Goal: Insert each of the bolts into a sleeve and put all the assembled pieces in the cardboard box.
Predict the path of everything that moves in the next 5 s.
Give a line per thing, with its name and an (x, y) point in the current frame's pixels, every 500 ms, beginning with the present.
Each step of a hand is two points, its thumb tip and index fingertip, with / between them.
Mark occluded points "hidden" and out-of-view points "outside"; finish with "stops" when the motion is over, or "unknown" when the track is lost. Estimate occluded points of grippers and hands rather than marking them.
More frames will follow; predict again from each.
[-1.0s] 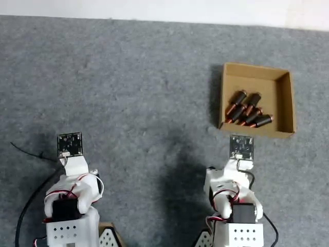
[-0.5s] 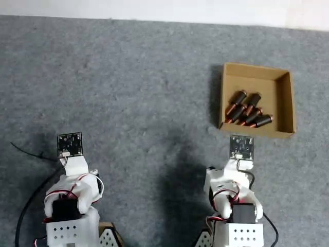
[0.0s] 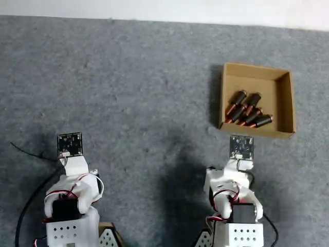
copper bolt: (236, 102) (236, 102) (230, 96) (207, 78) hidden (136, 138) stops
black sleeve: (239, 99) (239, 98) (232, 93) (205, 76) hidden (137, 144) hidden (159, 132) (159, 132) (158, 130) (154, 122)
copper bolt in black sleeve: (237, 114) (237, 114) (237, 113) (236, 112) (236, 112) (236, 112) (236, 112) (236, 112) (229, 110) (190, 112) (170, 142)
copper bolt in black sleeve: (261, 121) hidden hidden (261, 121) (261, 121) (261, 121) (261, 121) (261, 121) (261, 125) (263, 128) (263, 129)
human hand: outside (235, 108)/(250, 87) (222, 102)/(231, 83) (200, 85)/(192, 74) (160, 120)/(150, 108) (137, 155)/(126, 140) (155, 136)/(152, 116) (247, 109)/(240, 95) (235, 114)/(231, 99) (206, 130)/(209, 115) (226, 221)/(235, 199)

